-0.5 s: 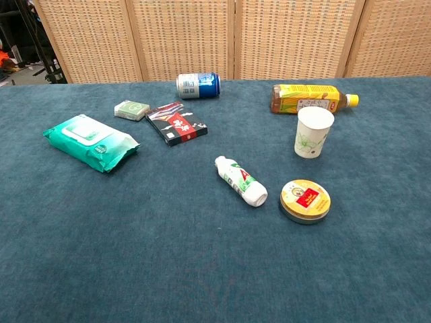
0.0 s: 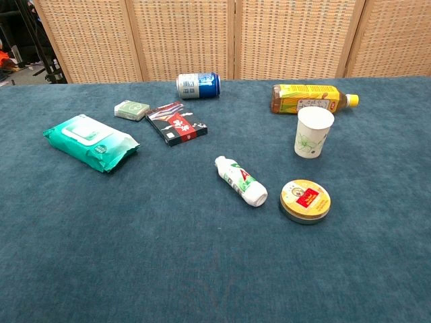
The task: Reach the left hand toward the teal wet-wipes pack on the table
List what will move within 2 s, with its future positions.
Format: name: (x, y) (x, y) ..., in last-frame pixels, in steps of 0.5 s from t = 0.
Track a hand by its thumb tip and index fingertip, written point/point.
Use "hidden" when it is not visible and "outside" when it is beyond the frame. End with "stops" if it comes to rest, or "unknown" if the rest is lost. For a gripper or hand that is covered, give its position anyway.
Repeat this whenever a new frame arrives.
left robot hand: outside outside (39, 82)/(58, 28) (95, 75)/(110, 62) (109, 94)/(121, 83)

